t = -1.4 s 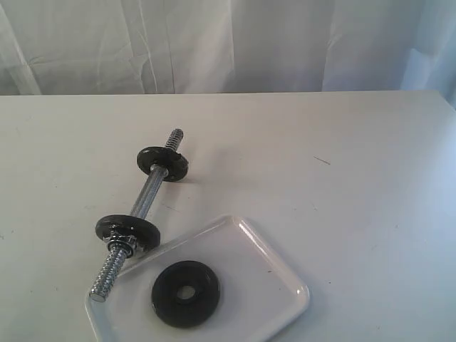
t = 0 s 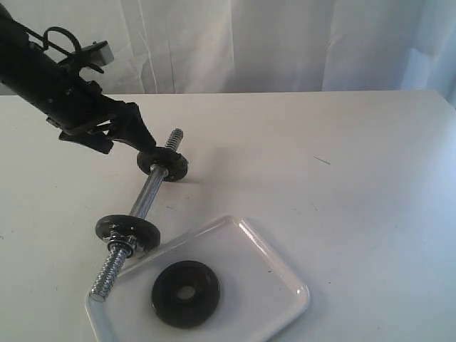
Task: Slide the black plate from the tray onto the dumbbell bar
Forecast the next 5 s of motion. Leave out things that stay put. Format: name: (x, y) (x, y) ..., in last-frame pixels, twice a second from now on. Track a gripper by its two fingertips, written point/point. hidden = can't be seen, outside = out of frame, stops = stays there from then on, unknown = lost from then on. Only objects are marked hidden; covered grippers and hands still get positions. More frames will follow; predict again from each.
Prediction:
chrome dumbbell bar with plates: (140, 209) (140, 209) (140, 209) (140, 209) (140, 209) (140, 209) (143, 209) (142, 212) (138, 194) (128, 193) (109, 214)
robot's left gripper: (106, 153)/(154, 149) (121, 184)/(168, 179) (128, 184)/(177, 186) (134, 188)/(183, 189) (143, 188)/(191, 186) (153, 195)/(201, 194) (158, 198)/(204, 196) (171, 205)/(187, 205) (164, 173)/(178, 178) (146, 189)/(161, 197) (131, 192)/(146, 201)

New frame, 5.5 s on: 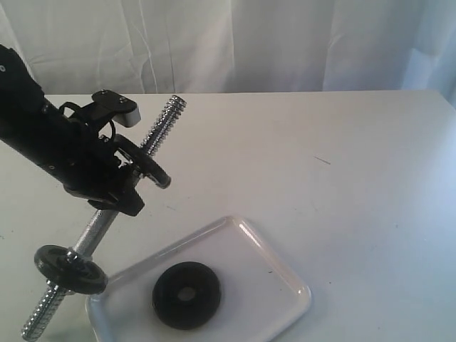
chrome dumbbell bar with plates: (104, 217) (98, 217) (65, 199) (62, 201) stops
robot's left gripper: (128, 197)/(143, 206) (121, 196)/(136, 206) (88, 176)/(104, 185) (86, 180)/(103, 189) (81, 181)/(98, 191) stops
robot's right gripper: outside (386, 21)/(386, 21) (288, 96)/(297, 97) (204, 182)/(252, 178) (188, 213)/(237, 203) (177, 203)/(243, 198) (177, 209)/(246, 202) (165, 277)/(230, 243) (159, 309)/(217, 264) (155, 317)/(210, 266) (153, 318)/(208, 266)

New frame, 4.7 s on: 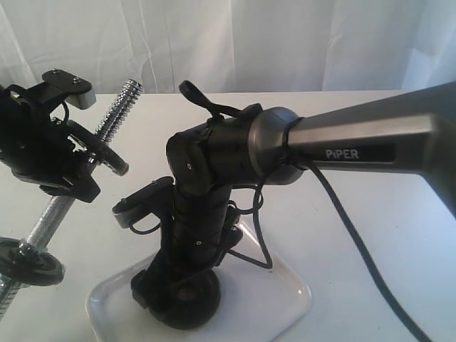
black weight plate: (187, 295) (187, 295) (187, 295) (182, 300) (180, 302) (180, 303) (175, 306) (167, 312) (163, 314) stops
robot's right gripper: (156, 318)/(210, 266) (153, 316)/(207, 264) (159, 327)/(211, 275) (146, 335)/(205, 286) (148, 336)/(206, 286) (147, 336)/(208, 289) (140, 338)/(204, 293) (116, 324)/(185, 289) (140, 327)/(203, 279) (126, 326)/(195, 277) outside/(188, 286)

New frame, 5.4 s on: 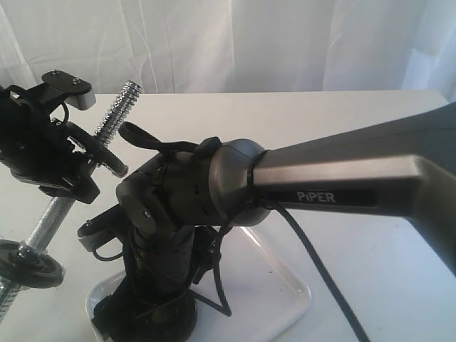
black weight plate: (162, 315) (162, 315) (162, 315) (162, 315) (162, 315) (164, 316) (182, 310) (214, 214) (231, 136) (230, 95) (208, 96)
chrome dumbbell bar with plates: (61, 206) (61, 206) (61, 206) (61, 206) (61, 206) (61, 206) (59, 207) (63, 211) (72, 214) (81, 217) (81, 220)
robot's left gripper: (80, 183)/(97, 192) (80, 183)/(97, 192) (80, 183)/(97, 192) (80, 183)/(97, 192) (80, 183)/(97, 192) (80, 183)/(97, 192) (79, 184)/(97, 193) (79, 186)/(96, 195) (94, 198)/(105, 212) (108, 200)/(116, 215) (107, 205)/(114, 222)
robot's right gripper: (125, 340)/(189, 284) outside/(184, 289) outside/(191, 293) outside/(190, 293) outside/(187, 292) outside/(185, 293) outside/(205, 301) (187, 208)/(253, 191) (216, 86)/(259, 122) (207, 67)/(244, 112) (177, 60)/(218, 108)

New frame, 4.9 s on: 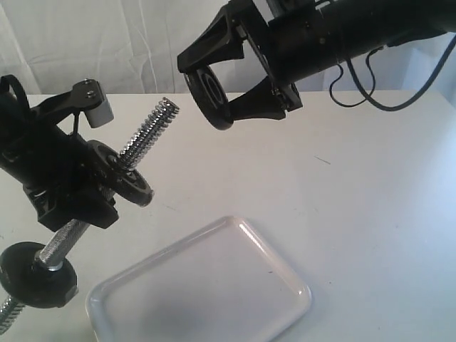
black weight plate: (209, 97) (207, 92) (195, 99) (183, 107) (171, 118) (161, 131) (148, 147) (131, 167) (124, 172) (133, 178) (146, 168)
chrome dumbbell bar with plates: (81, 220) (81, 221) (80, 223) (80, 224) (80, 224) (80, 224) (79, 224) (76, 225) (78, 223) (86, 228) (97, 211)
robot's left gripper: (107, 204)/(114, 220) (107, 206)/(113, 223) (106, 210)/(111, 227) (106, 210)/(111, 227) (107, 211)/(112, 228) (107, 211)/(111, 228) (107, 211)/(111, 228) (105, 211)/(109, 229) (102, 213)/(106, 231) (109, 212)/(116, 228) (120, 198)/(127, 212)
robot's right gripper: (183, 67)/(223, 113) (175, 63)/(220, 111) (157, 82)/(209, 124) (145, 78)/(199, 122) (136, 85)/(192, 128) (116, 115)/(175, 153) (116, 117)/(174, 150) (111, 106)/(174, 138) (123, 87)/(182, 125) (169, 120)/(221, 135) (220, 136)/(220, 136)

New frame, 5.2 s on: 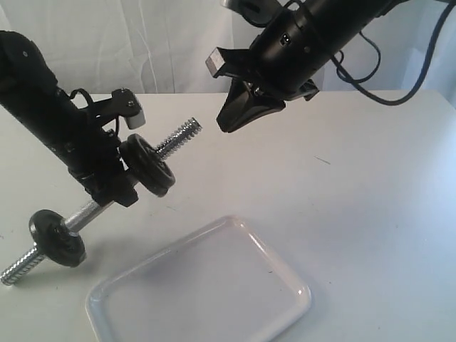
black weight plate: (151, 161) (164, 173) (170, 180) (175, 190) (175, 191) (177, 194) (181, 197) (185, 200) (188, 203) stops
chrome dumbbell bar with plates: (102, 201) (108, 209) (111, 213) (111, 219) (111, 221) (112, 224) (114, 225) (116, 225) stops
robot's left gripper: (129, 187)/(136, 200) (141, 196)/(149, 208) (149, 203)/(157, 213) (148, 207)/(157, 217) (148, 208)/(157, 217) (154, 202)/(167, 212) (162, 191)/(172, 198) (133, 172)/(135, 173) (24, 66)/(27, 67) outside outside
robot's right gripper: (222, 128)/(222, 128) (224, 101)/(224, 101) (224, 101)/(224, 101) (224, 101)/(224, 101) (224, 101)/(224, 101) (224, 101)/(224, 101) (224, 101)/(224, 101) (236, 105)/(236, 105) (331, 56)/(331, 56) (361, 139)/(361, 139) (407, 180)/(407, 180)

